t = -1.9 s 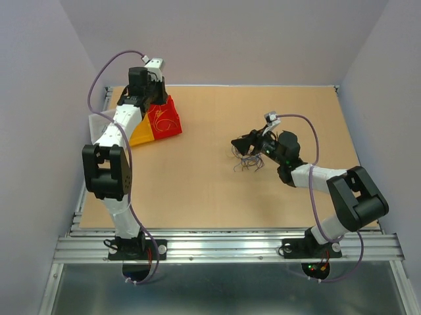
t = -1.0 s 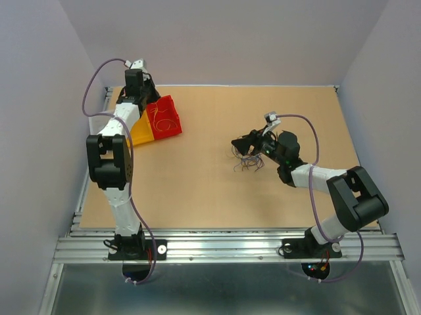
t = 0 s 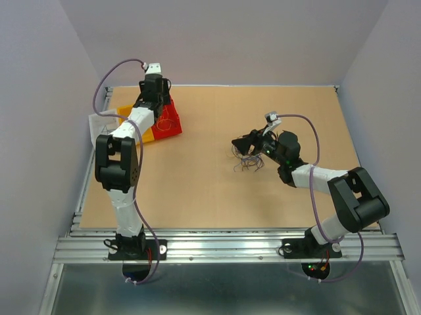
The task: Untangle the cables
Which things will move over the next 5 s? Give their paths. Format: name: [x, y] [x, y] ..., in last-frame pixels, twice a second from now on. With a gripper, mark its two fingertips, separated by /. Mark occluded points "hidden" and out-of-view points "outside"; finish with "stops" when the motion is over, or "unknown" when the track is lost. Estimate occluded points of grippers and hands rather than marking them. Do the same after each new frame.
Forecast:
robot's left gripper: [151, 98]/[163, 97] [145, 93]/[161, 93] [134, 111]/[148, 112] [132, 124]/[143, 125] [137, 124]/[147, 125] [140, 125]/[147, 126] [144, 123]/[144, 123] [145, 123]/[145, 123] [147, 118]/[147, 118] [164, 110]/[164, 110] [164, 122]/[164, 122]
robot's right gripper: [232, 140]/[242, 136] [232, 140]/[242, 136] [227, 145]/[236, 141] [220, 138]/[227, 135] [184, 118]/[190, 116] [174, 109]/[179, 108] [173, 110]/[174, 110] [170, 113]/[170, 113] [165, 120]/[165, 120] stops

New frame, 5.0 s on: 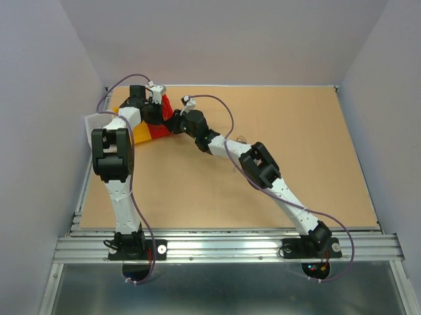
yellow cable: [245, 154] [245, 154] hidden [245, 154] [245, 154] [245, 154] [243, 153] [234, 144] [235, 123] [213, 94] [200, 82]
dark purple cable: [247, 154] [247, 154] [247, 154] [247, 154] [247, 154] [247, 154] [245, 154] [236, 152] [230, 152] [220, 155] [208, 160]
blue cable: [249, 160] [249, 160] [249, 160] [249, 160] [249, 160] [249, 160] [249, 160] [239, 158] [234, 156] [220, 158] [209, 165]
robot's left gripper: [164, 122]/[164, 122] [159, 120]/[159, 120] [156, 117]/[163, 118] [174, 115]/[186, 121] [219, 126]/[233, 136] [222, 136]/[232, 143] [224, 147]/[224, 147] [222, 129]/[222, 129] [232, 106]/[232, 106] [208, 36]/[208, 36] [174, 5]/[174, 5]
robot's right gripper: [165, 122]/[167, 122] [170, 126]/[173, 125] [179, 124]/[184, 123] [215, 120]/[225, 119] [258, 136]/[269, 138] [264, 139]/[276, 142] [262, 143]/[272, 144] [246, 145]/[259, 144] [231, 153]/[244, 148] [228, 147]/[237, 144] [225, 147]/[239, 142]

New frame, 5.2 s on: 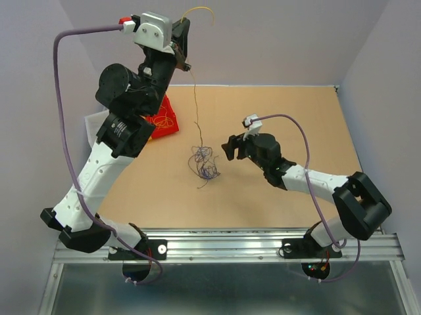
yellow cable: [197, 83] [202, 85] [201, 78] [177, 75] [147, 106] [185, 83] [151, 85] [152, 81] [149, 70] [151, 77] [151, 75]
robot's left gripper: [187, 19]/[187, 19] [201, 33]/[201, 33] [204, 18]/[204, 18] outside [136, 3]/[136, 3] [156, 38]/[156, 38] [132, 44]/[132, 44] [136, 31]/[136, 31] [139, 17]/[139, 17] [134, 27]/[134, 27] [138, 19]/[138, 19]
robot's right gripper: [222, 144]/[237, 138] [207, 133]/[218, 123] [193, 128]/[196, 125] [204, 156]/[204, 156] [213, 155]/[216, 153] [218, 143]/[226, 139] [215, 126]/[225, 123] [215, 127]/[225, 123] [215, 130]/[224, 126] stops

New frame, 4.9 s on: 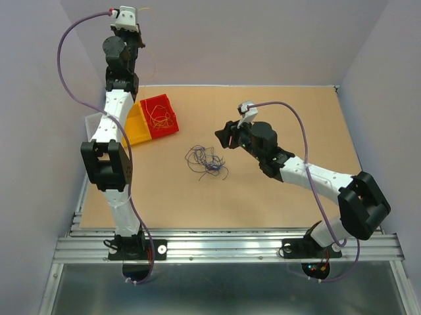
yellow cable: [150, 73] [156, 82] [161, 102] [156, 106] [158, 113] [158, 115] [159, 116] [159, 116] [159, 116] hidden [159, 116]
robot's left gripper: [135, 19]/[135, 19] [145, 24]/[145, 24] [153, 70]/[153, 70] [142, 80]/[142, 80] [153, 99]/[153, 99] [156, 110]/[156, 110] [150, 112]/[150, 112] [151, 112]/[156, 115] [144, 104]/[157, 111] [180, 124]/[190, 133] [182, 129]/[194, 138]
robot's right gripper: [216, 131]/[225, 128] [217, 136]/[226, 132] [220, 139]/[229, 135] [220, 139]/[229, 135] [219, 138]/[228, 135] [220, 140]/[228, 136] [220, 140]/[228, 136] [219, 142]/[227, 138] [215, 151]/[225, 147] [213, 160]/[221, 156] [213, 169]/[216, 167]

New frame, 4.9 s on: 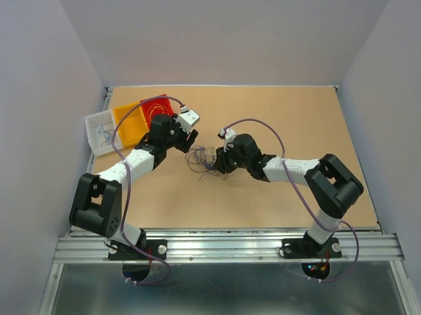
dark purple cable: [206, 161] [212, 161] [210, 159] [211, 161] [221, 160] [253, 156] [236, 171] [224, 172] [222, 170] [226, 168] [224, 166]
blue cable: [211, 166] [215, 163] [213, 158] [213, 161] [222, 159] [255, 157] [237, 170] [225, 171] [223, 168] [226, 167] [225, 164]
robot's left gripper: [184, 131]/[195, 140] [181, 125]/[193, 136] [187, 131]/[198, 147] [199, 146]/[206, 166] [210, 156]/[210, 158] [182, 131]/[182, 131] [196, 135]/[203, 149] [210, 148]/[215, 169] [214, 154]/[216, 164] [223, 162]/[225, 171] [223, 153]/[226, 164]
robot's right gripper: [212, 167]/[216, 164] [217, 164]/[217, 164] [217, 159]/[217, 159] [217, 162]/[217, 162] [217, 161]/[217, 161] [258, 144]/[258, 144] [244, 160]/[244, 160] [223, 160]/[223, 160] [224, 157]/[224, 157] stops

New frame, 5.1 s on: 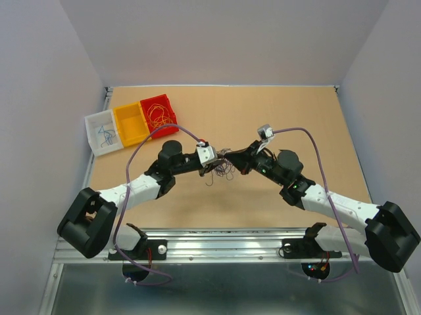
dark purple cable: [224, 165] [226, 158] [198, 146] [169, 135] [161, 132] [180, 144] [194, 153] [192, 152] [191, 150] [186, 145] [190, 151]
blue cable: [225, 164] [228, 159] [242, 162] [255, 166] [248, 170] [205, 173] [210, 176] stops
robot's left gripper: [224, 157]/[225, 160] [218, 152]/[218, 152] [158, 117]/[158, 117] [127, 108]/[127, 108] [128, 111]/[128, 111] [166, 123]/[166, 123] [183, 136]/[183, 136] [182, 137]/[182, 137] [181, 136]/[181, 136] [177, 131]/[177, 131] [182, 139]/[182, 139]
robot's right gripper: [224, 155]/[224, 155] [244, 146]/[244, 146] [298, 149]/[298, 149] [317, 157]/[317, 157] [290, 157]/[290, 157] [228, 169]/[238, 161] [202, 169]/[205, 159] [200, 163]/[204, 153] [201, 161]/[206, 151] [202, 160]/[207, 149] [202, 157]/[206, 151]

